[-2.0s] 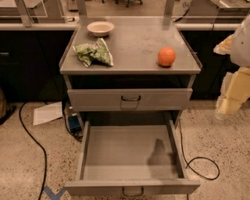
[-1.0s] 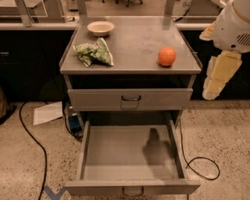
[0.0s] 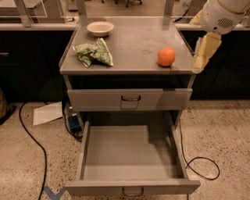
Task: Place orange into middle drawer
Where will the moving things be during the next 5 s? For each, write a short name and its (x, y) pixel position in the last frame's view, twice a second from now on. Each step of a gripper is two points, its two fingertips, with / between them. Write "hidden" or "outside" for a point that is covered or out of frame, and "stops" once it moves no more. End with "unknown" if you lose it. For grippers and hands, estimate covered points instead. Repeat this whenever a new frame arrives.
yellow-fingered gripper: (190, 23)/(196, 71) (186, 24)/(192, 68) (180, 24)/(187, 65) (175, 24)/(183, 64) (168, 27)/(177, 65) (163, 32)/(172, 69) (160, 36)/(169, 71) (160, 39)/(169, 74) (160, 42)/(169, 76) (160, 47)/(165, 71) (159, 50)/(163, 69)

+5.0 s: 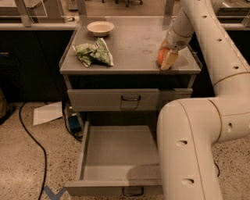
orange: (166, 57) (162, 50) (159, 42) (156, 49) (156, 51) (158, 52) (159, 54) (150, 76) (142, 97) (137, 118) (140, 137)
yellow-fingered gripper: (159, 50)/(163, 69) (155, 43)/(159, 61) (151, 36)/(156, 55) (146, 42)/(153, 61) (146, 44)/(153, 64) (147, 44)/(154, 66) (146, 45)/(155, 71) (138, 67)/(146, 92) (130, 88)/(137, 112) (127, 108)/(132, 132) (131, 128)/(135, 150)

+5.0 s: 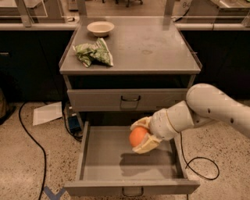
orange: (140, 137) (138, 150) (136, 151) (133, 146) (130, 142) (131, 143) (131, 145) (130, 149) (128, 151) stops
yellow-fingered gripper: (131, 128)/(135, 150) (130, 141)/(133, 162) (129, 142)/(130, 162) (127, 138)/(128, 156) (126, 134)/(125, 151) (127, 135)/(126, 151) (127, 138)/(125, 154) (126, 141)/(124, 157) (125, 144)/(123, 159) stops

